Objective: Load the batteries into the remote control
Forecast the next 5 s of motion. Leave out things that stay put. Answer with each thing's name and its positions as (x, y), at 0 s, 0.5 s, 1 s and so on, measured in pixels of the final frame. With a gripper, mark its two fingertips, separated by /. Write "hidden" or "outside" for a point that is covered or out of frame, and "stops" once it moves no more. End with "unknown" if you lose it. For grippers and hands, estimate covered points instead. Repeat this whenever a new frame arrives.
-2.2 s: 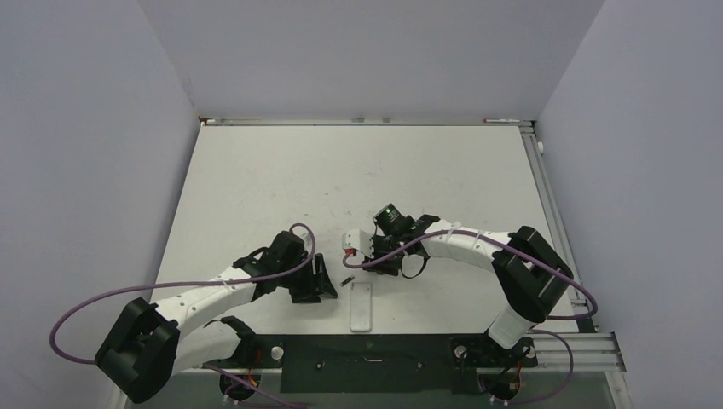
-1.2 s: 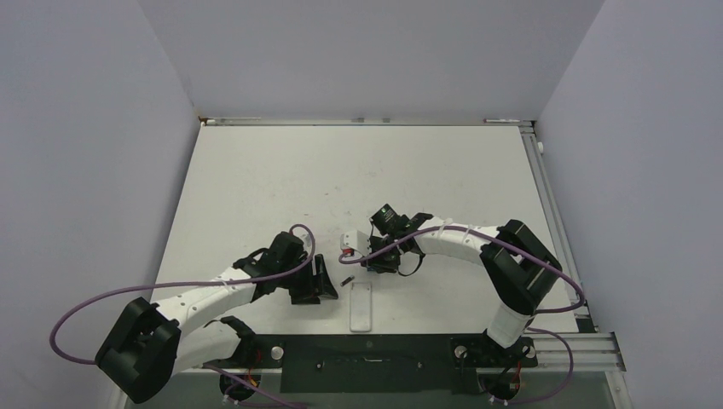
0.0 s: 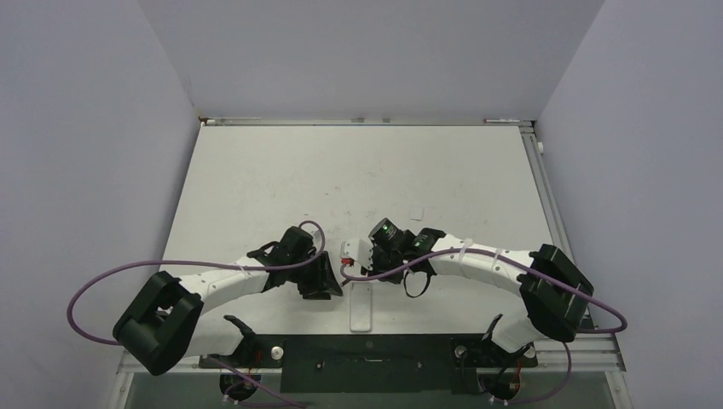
robot's left gripper: (331, 296)/(341, 292) (343, 288)/(347, 287) (346, 282)/(349, 281) (344, 285)/(347, 285) (341, 288)/(345, 287) (332, 287)/(338, 285) stops
robot's right gripper: (380, 279)/(381, 275) (379, 284)/(380, 279) (379, 285)/(379, 280) (373, 286)/(373, 281) (373, 288)/(374, 284) (370, 287)/(370, 282) (370, 288)/(370, 283) (369, 288)/(369, 283) stops

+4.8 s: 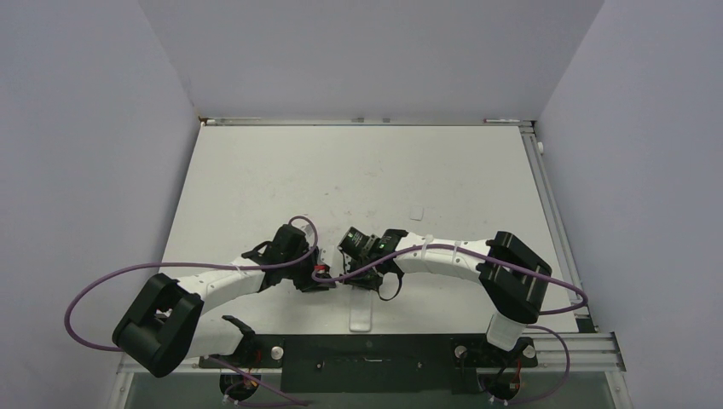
robot's left gripper: (328, 287)/(334, 284) (329, 288)/(335, 285) (333, 288)/(339, 286) (339, 291)/(345, 289) (341, 293)/(347, 290) (344, 288)/(349, 286) (347, 284)/(350, 283) stops
robot's right gripper: (365, 288)/(366, 281) (363, 282)/(364, 275) (367, 269)/(371, 261) (387, 255)/(394, 251) (385, 268)/(394, 265) (376, 273)/(382, 271) (372, 278)/(378, 276) (373, 282)/(378, 280) (371, 284)/(377, 283) stops

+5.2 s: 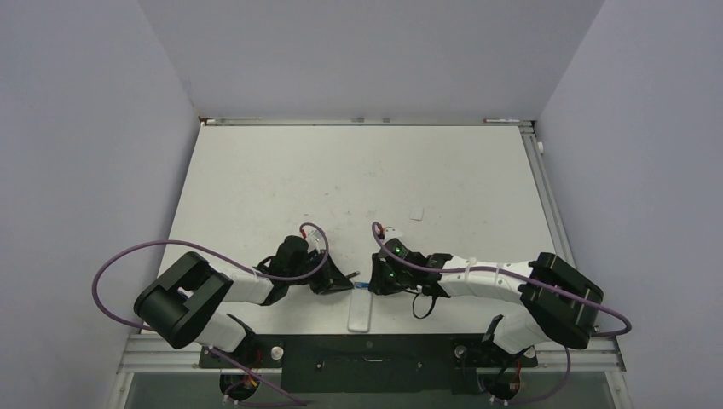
robot's left gripper: (351, 285)/(353, 284) (351, 285)/(353, 284) (351, 285)/(352, 285) (350, 286)/(351, 285) (348, 287)/(350, 286) (341, 288)/(343, 287) (336, 290)/(338, 289) stops

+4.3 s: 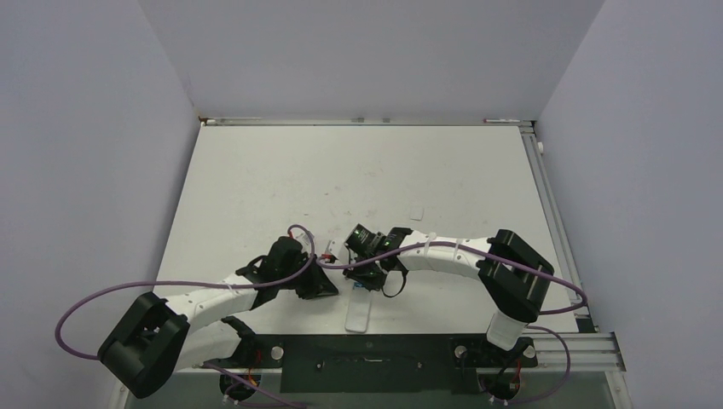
robot's right gripper: (368, 288)/(370, 283) (373, 288)/(374, 283) (375, 287)/(376, 283) (371, 289)/(373, 285) (370, 290)/(372, 285) (371, 288)/(373, 284) (369, 287)/(371, 283) (369, 286)/(371, 282) (368, 285)/(371, 279) (367, 286)/(372, 277) (367, 276)/(375, 268)

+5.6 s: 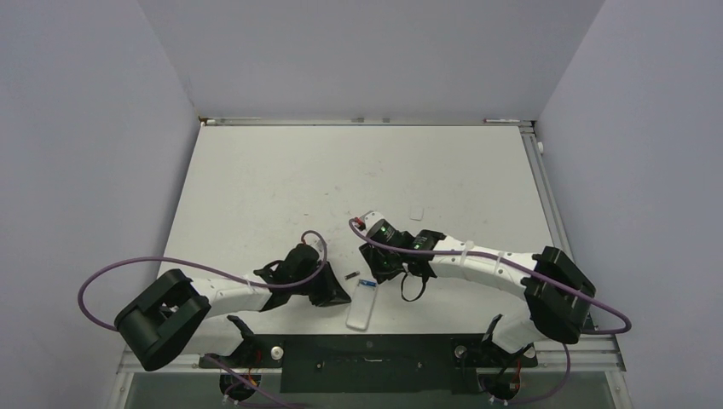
robot's left gripper: (349, 299)/(350, 298) (351, 302)/(353, 301) (343, 290)/(352, 285) (351, 286)/(359, 282) stops
robot's right gripper: (374, 275)/(384, 268) (378, 272)/(388, 266) (379, 267)/(389, 262) (380, 276)/(390, 271) (376, 280)/(384, 277) (373, 282)/(380, 279) stops

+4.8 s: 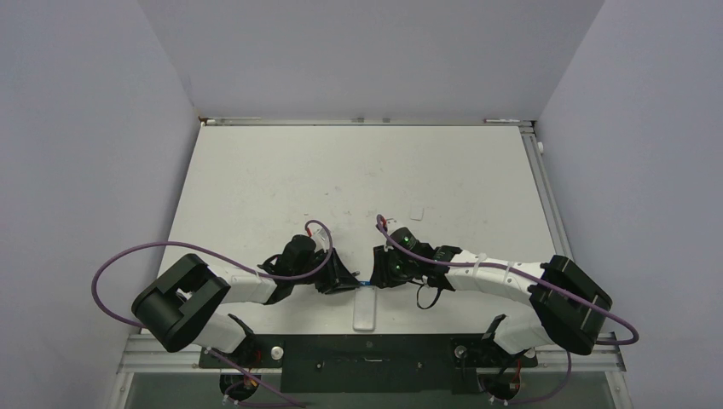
robot's right gripper: (371, 282)/(378, 280) (369, 280)/(375, 279) (369, 281)/(375, 279) (369, 283)/(374, 281) (368, 283)/(373, 282) (367, 283)/(372, 282) (366, 281)/(371, 279) (364, 280)/(368, 278) (357, 285)/(361, 283) (364, 282)/(369, 279) (363, 283)/(381, 274)

